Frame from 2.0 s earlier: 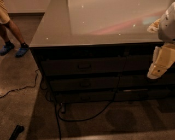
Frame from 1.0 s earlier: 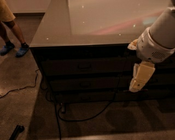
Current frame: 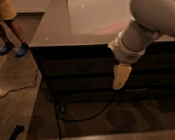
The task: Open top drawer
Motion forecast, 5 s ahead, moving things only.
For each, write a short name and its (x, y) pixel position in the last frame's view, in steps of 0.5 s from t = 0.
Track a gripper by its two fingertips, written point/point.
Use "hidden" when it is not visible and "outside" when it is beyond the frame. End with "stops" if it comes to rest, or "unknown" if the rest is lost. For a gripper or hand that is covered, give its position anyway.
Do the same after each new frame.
robot gripper with tan fingers: (116, 88)/(109, 46) (108, 85)/(96, 45) (109, 86)/(96, 46) (102, 81)/(91, 45) (99, 78)/(88, 47) (97, 79)/(87, 50) (96, 80)/(87, 51) (96, 81)/(89, 55) (94, 79)/(88, 53) (93, 76)/(89, 51) (93, 77)/(89, 52)

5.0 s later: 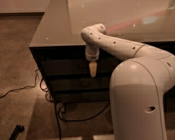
dark gray drawer: (84, 65) (84, 66) (84, 66) (84, 70) (84, 73) (84, 71) (84, 70) (84, 70) (84, 70) (84, 72) (85, 78)
green chip bag: hidden hidden hidden (84, 57) (84, 60) (84, 58) (84, 57) (84, 57) (84, 57) (84, 59) (84, 66)
robot gripper with tan fingers: (93, 77)/(89, 52) (92, 76)/(90, 58) (92, 76)/(90, 63) (92, 75)/(91, 67) (93, 76)/(92, 70) (91, 72)/(90, 63) (92, 78)/(89, 53) (94, 81)/(89, 55) (95, 85)/(90, 59) (97, 85)/(93, 66) (100, 84)/(98, 76)

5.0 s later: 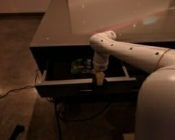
green chip bag: (84, 66) (84, 64) (84, 64) (84, 64) (84, 64) (84, 64) (84, 64) (85, 68) (85, 70) (85, 69) (85, 66)
robot gripper with tan fingers: (100, 84)/(98, 76) (99, 82)/(98, 75) (99, 82)/(98, 75) (100, 85)/(97, 69) (101, 89)/(95, 63) (101, 92)/(96, 65) (102, 94)/(97, 70) (103, 92)/(100, 80) (103, 91)/(101, 84) (103, 91)/(101, 84) (104, 95)/(100, 79)

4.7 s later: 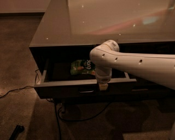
dark gray drawer: (85, 78) (85, 77) (85, 77) (85, 77) (85, 77) (85, 77) (85, 76) stops
green chip bag: (85, 67) (85, 66) (84, 66) (84, 66) (84, 66) (84, 66) (84, 65) (84, 63) stops
robot gripper with tan fingers: (103, 90)/(101, 83) (105, 98)/(99, 76) (106, 99)/(99, 73) (107, 97)/(100, 71) (106, 91)/(100, 68) (106, 85)/(102, 71) (106, 80)/(104, 73) (107, 77)/(105, 72) (106, 76)/(104, 70) (105, 75)/(103, 69) (104, 74)/(101, 69)

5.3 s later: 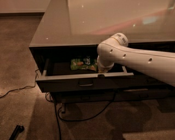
dark gray drawer: (85, 75) (85, 75) (85, 75) (85, 77) (85, 79) (85, 81) (85, 82) (85, 82) stops
green chip bag: (84, 63) (84, 63) (84, 63) (84, 65) (85, 68) (85, 70) (85, 71) (85, 72) (85, 73) stops
robot gripper with tan fingers: (102, 73)/(99, 68) (98, 73)/(95, 67) (95, 74)/(94, 69) (95, 77)/(94, 73) (97, 80)/(96, 76) (100, 82)/(99, 79) (103, 84)/(101, 81) (105, 85)/(103, 83) (106, 86)/(104, 83) stops

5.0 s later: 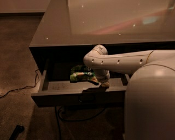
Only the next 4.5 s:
dark gray drawer: (86, 83) (86, 88) stops
green chip bag: (85, 74) (85, 80) stops
robot gripper with tan fingers: (106, 87)/(104, 82) (107, 94)/(101, 75) (108, 95)/(101, 74) (108, 93)/(102, 76) (108, 90)/(105, 81) (109, 88)/(107, 85) (110, 89)/(109, 87) stops

